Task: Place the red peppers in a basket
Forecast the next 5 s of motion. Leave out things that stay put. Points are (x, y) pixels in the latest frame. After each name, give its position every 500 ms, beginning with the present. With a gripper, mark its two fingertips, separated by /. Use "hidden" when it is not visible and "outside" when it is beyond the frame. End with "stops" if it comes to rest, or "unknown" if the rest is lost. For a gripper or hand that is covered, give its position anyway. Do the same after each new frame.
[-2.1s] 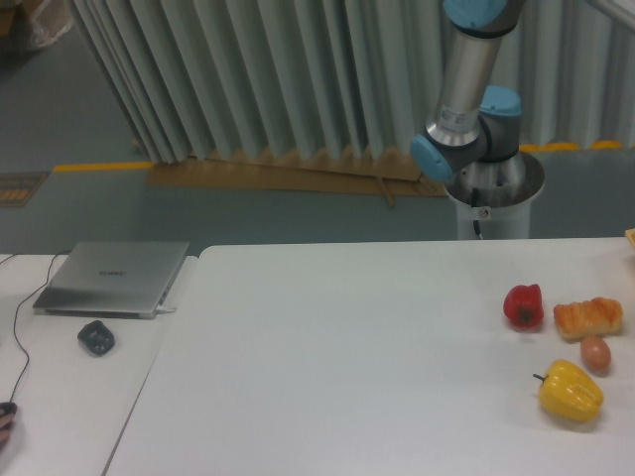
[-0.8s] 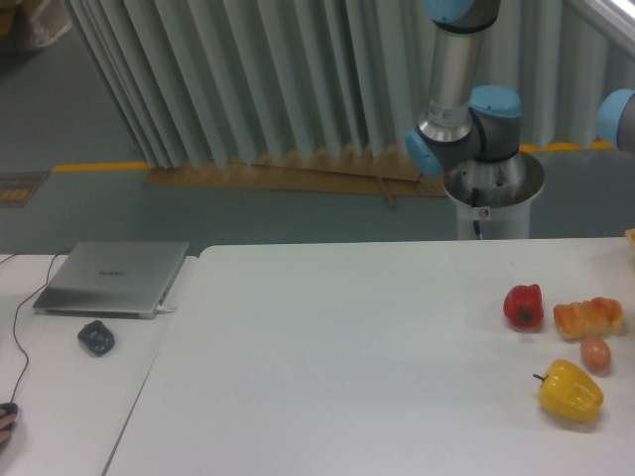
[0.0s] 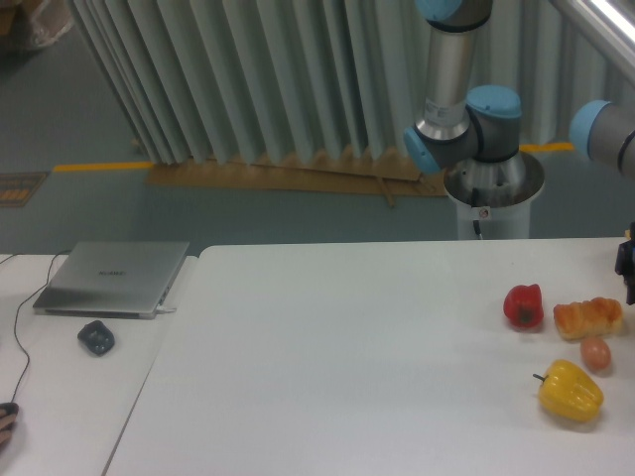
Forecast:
gripper: outside outside/(627, 294) outside/(609, 292) (609, 331)/(561, 302) (612, 301)/(556, 283) (559, 298)/(511, 279) (547, 296)/(500, 277) (576, 296)/(526, 278) (571, 296)/(521, 278) (563, 302)/(516, 282) (573, 310)/(526, 291)

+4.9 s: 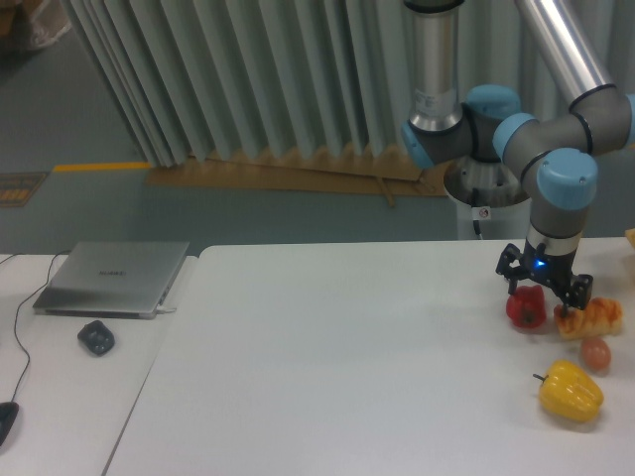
gripper: (571, 308)/(523, 288) (567, 309)/(520, 289) (557, 311)/(511, 290) (572, 305)/(525, 284) (565, 306)/(519, 284) (558, 308)/(513, 286) (554, 309)/(517, 291) (555, 308)/(525, 293) (551, 306)/(529, 295) (550, 305)/(531, 295) (553, 294)/(535, 284)

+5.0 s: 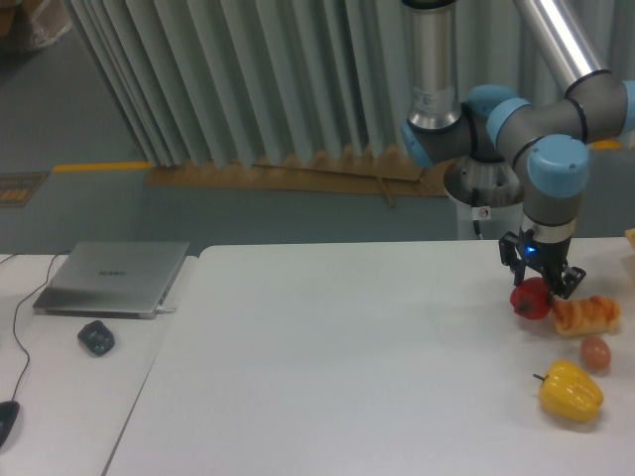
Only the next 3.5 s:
red bell pepper: (531, 298) (532, 284) (578, 266) (612, 255) hidden hidden hidden hidden
gripper: (553, 294)/(535, 284) (554, 281)/(534, 271) (584, 260)/(566, 248) outside outside outside outside outside

